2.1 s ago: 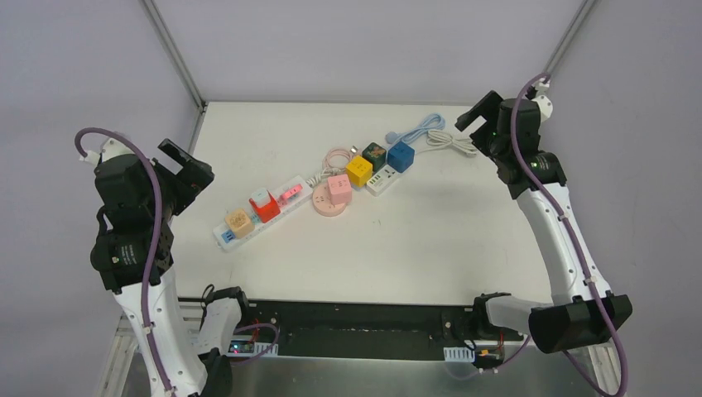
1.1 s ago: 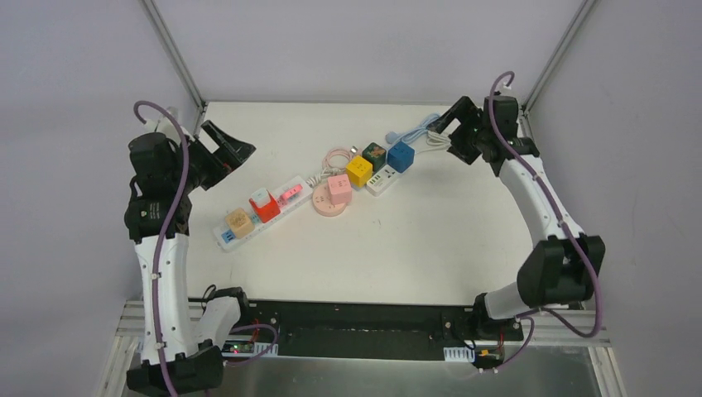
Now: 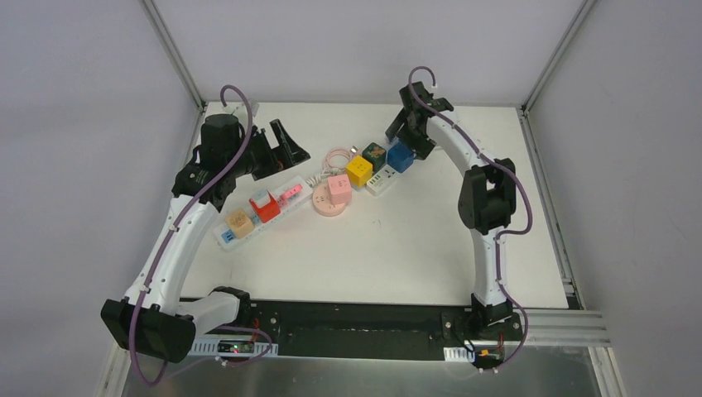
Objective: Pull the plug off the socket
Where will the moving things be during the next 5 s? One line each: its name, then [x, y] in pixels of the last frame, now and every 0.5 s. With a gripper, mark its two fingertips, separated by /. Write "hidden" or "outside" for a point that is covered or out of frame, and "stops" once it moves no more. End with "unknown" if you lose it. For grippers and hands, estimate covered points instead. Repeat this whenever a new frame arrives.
blue cube plug: [400, 157] [404, 166] [410, 180] [417, 194] [419, 196] stops
small white power strip: [387, 175] [392, 184] [399, 199] [407, 214] [407, 214] [407, 215] stops
robot's left gripper: [283, 163]/[308, 153] [279, 174]/[306, 168] [313, 189]/[337, 187] [365, 204]/[387, 202] [377, 210]/[402, 211] [386, 219]/[403, 220] [390, 222]/[399, 222] stops
robot's right gripper: [394, 141]/[416, 156] [396, 153]/[412, 164] [404, 187]/[426, 196] [402, 183]/[429, 196] [411, 188]/[429, 198] [412, 191]/[429, 202] stops

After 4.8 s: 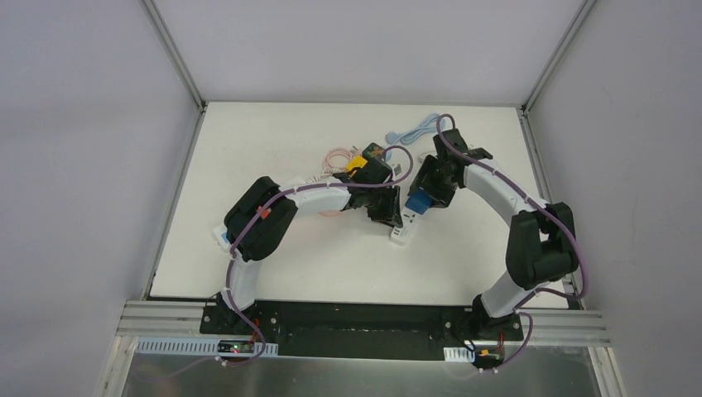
blue cube plug: [420, 201] [418, 199] [416, 194] [416, 187] [447, 195] [469, 212] [469, 212] [451, 219] stops
yellow cube plug: [359, 170] [359, 170] [359, 170] [359, 170] [359, 170] hidden [359, 170] [359, 170] [359, 170] [364, 172] [374, 175]
robot's left gripper: [391, 224]/[397, 225] [390, 224]/[396, 225] [389, 223]/[395, 224] [389, 223]/[395, 224] [382, 221]/[396, 224] [365, 190]/[390, 198] [296, 150]/[332, 153] [279, 150]/[315, 150] [324, 155]/[353, 152] [343, 164]/[363, 159] [357, 175]/[366, 172]
robot's right gripper: [410, 194]/[427, 204] [408, 193]/[426, 203] [406, 190]/[423, 200] [406, 185]/[424, 195] [441, 176]/[458, 190] [461, 205]/[477, 218] [460, 203]/[482, 219] [448, 172]/[473, 193] [402, 164]/[423, 184] [398, 173]/[419, 190] [397, 174]/[417, 191]

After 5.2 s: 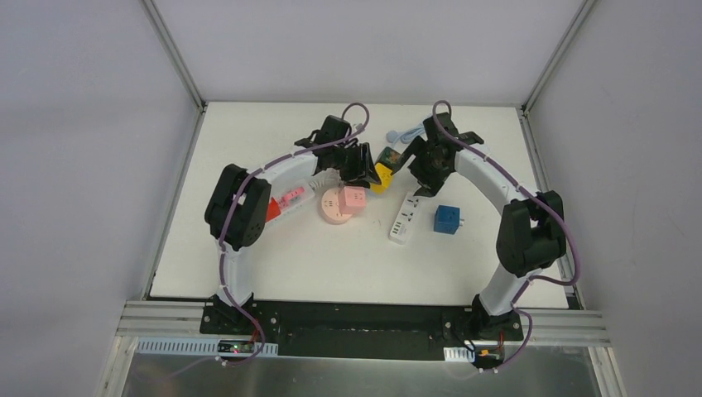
dark green cube plug: [391, 159] [383, 157] [383, 157] [392, 162] [405, 171] stops
yellow cube plug: [378, 177] [372, 175] [372, 175] [382, 182] [396, 192] stops
light blue power strip: [385, 173] [378, 172] [378, 172] [388, 177] [399, 186] stops
robot's left gripper: [370, 184]/[380, 181] [358, 171]/[372, 166] [352, 167]/[368, 161] [355, 157]/[370, 150] [366, 164]/[379, 156] [382, 189]/[398, 187] [375, 188]/[388, 188] [377, 190]/[390, 189] stops
robot's right gripper: [394, 173]/[415, 192] [381, 159]/[404, 177] [374, 150]/[396, 163] [382, 157]/[399, 164] [395, 169]/[414, 177] [395, 172]/[410, 180] stops

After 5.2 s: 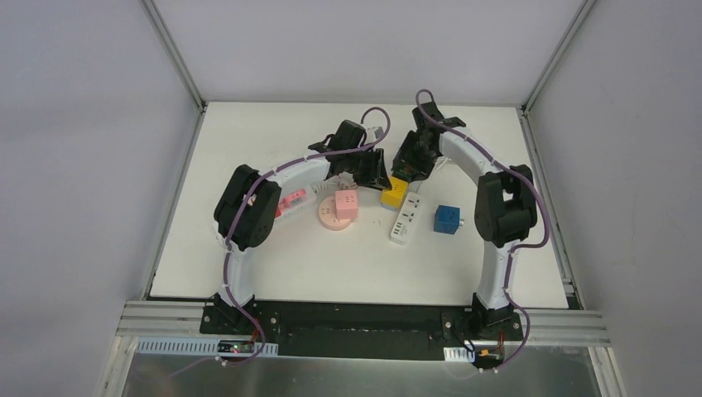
dark green cube plug: [405, 171] [405, 171] [406, 170] [403, 169] [404, 166] [433, 174] [448, 185] [456, 182] [462, 177] hidden hidden
robot's left gripper: [381, 188]/[388, 188] [381, 187]/[388, 187] [381, 186]/[387, 186] [381, 186]/[387, 186] [381, 186]/[387, 186] [376, 184]/[394, 184] [376, 185]/[398, 185] [371, 179]/[395, 179] [360, 164]/[384, 163] [336, 148]/[362, 145] [325, 153]/[353, 148]
robot's right gripper: [394, 169]/[409, 179] [394, 169]/[410, 177] [395, 169]/[411, 178] [395, 167]/[411, 174] [395, 162]/[412, 170] [433, 154]/[447, 166] [441, 177]/[452, 191] [446, 173]/[466, 196] [450, 157]/[472, 179] [384, 169]/[411, 183] [383, 178]/[408, 187]

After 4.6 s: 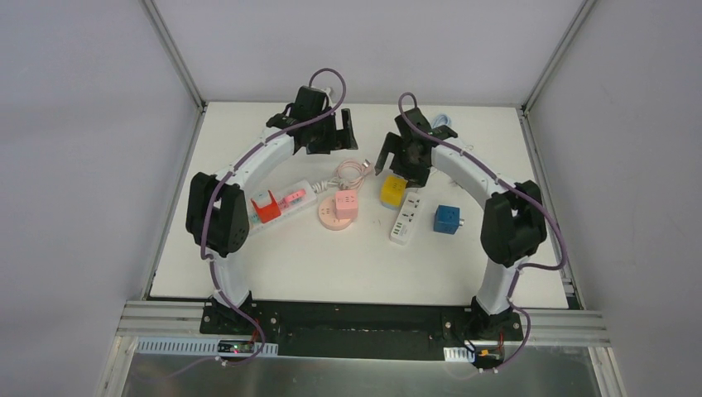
robot's left gripper: [330, 150]/[357, 146] [325, 153]/[352, 148] [348, 154]/[370, 147] [366, 170]/[382, 161] [378, 174]/[392, 167] [382, 180]/[391, 176] [380, 186]/[387, 183] stops
robot's right gripper: [379, 173]/[407, 184] [383, 181]/[406, 189] [379, 188]/[399, 191] [376, 188]/[401, 191] [378, 189]/[397, 192] stops

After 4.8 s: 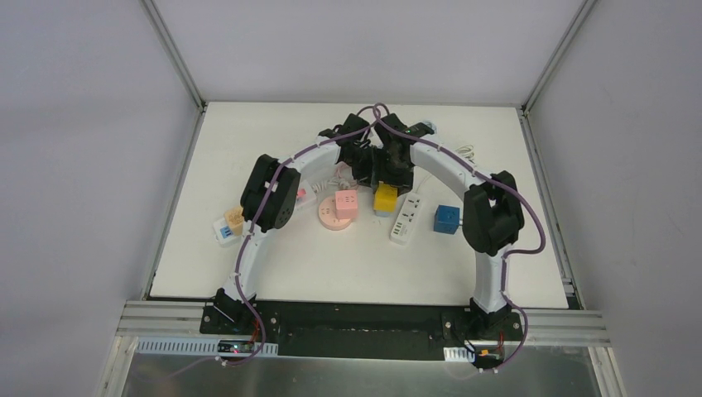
yellow cube plug: [385, 197] [385, 198] [386, 196] [384, 198] [382, 181] [412, 172] [420, 168] [414, 174] stops
robot's left gripper: [379, 188]/[386, 185] [378, 187]/[385, 185] [378, 187]/[385, 185] [377, 189]/[384, 187] [377, 189]/[384, 187] [378, 190]/[389, 185] [376, 179]/[393, 172] [361, 161]/[368, 159] [347, 160]/[347, 160] [337, 164]/[337, 163] [329, 161]/[330, 160]
robot's right gripper: [376, 191]/[396, 194] [376, 190]/[395, 194] [376, 188]/[395, 192] [374, 191]/[393, 194] [375, 171]/[393, 177] [406, 162]/[423, 172] [418, 156]/[432, 169] [410, 163]/[423, 176] [411, 162]/[423, 174] [412, 161]/[428, 178] [410, 154]/[429, 171]

